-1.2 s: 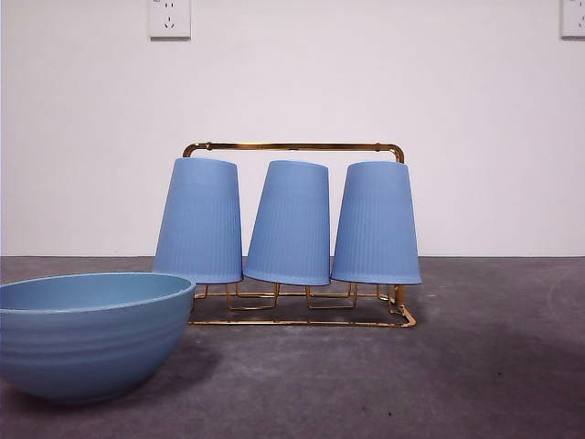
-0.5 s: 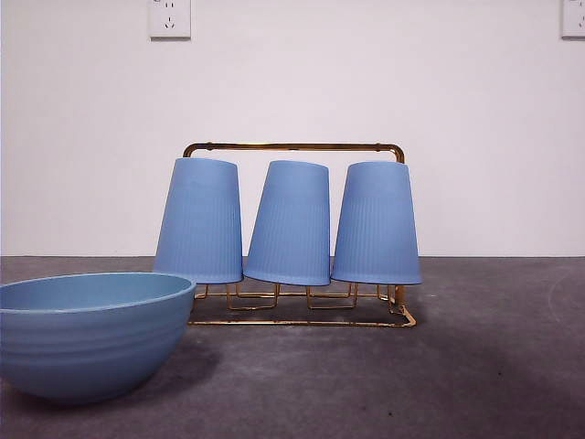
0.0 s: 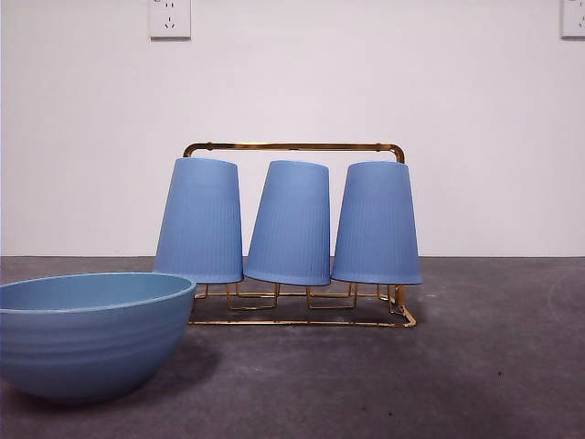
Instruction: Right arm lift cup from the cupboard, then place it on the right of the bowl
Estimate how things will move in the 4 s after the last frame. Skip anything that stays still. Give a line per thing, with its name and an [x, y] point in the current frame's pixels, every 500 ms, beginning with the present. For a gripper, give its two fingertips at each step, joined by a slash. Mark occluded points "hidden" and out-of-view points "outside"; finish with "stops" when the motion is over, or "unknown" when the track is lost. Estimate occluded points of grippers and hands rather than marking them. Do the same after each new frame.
left gripper: outside [55, 20]/[63, 10] [74, 21]/[82, 12] [63, 42]/[68, 35] [65, 46]/[70, 39] [72, 44]/[78, 36] [80, 41]/[87, 33] [84, 46]/[90, 38] [86, 61]/[92, 53]
right gripper: outside outside [521, 3]/[527, 6] [532, 22]/[537, 28] [513, 30]/[537, 54] [415, 23]/[491, 86] [350, 99]/[430, 126] [340, 177]/[415, 183] [347, 197]/[411, 190]

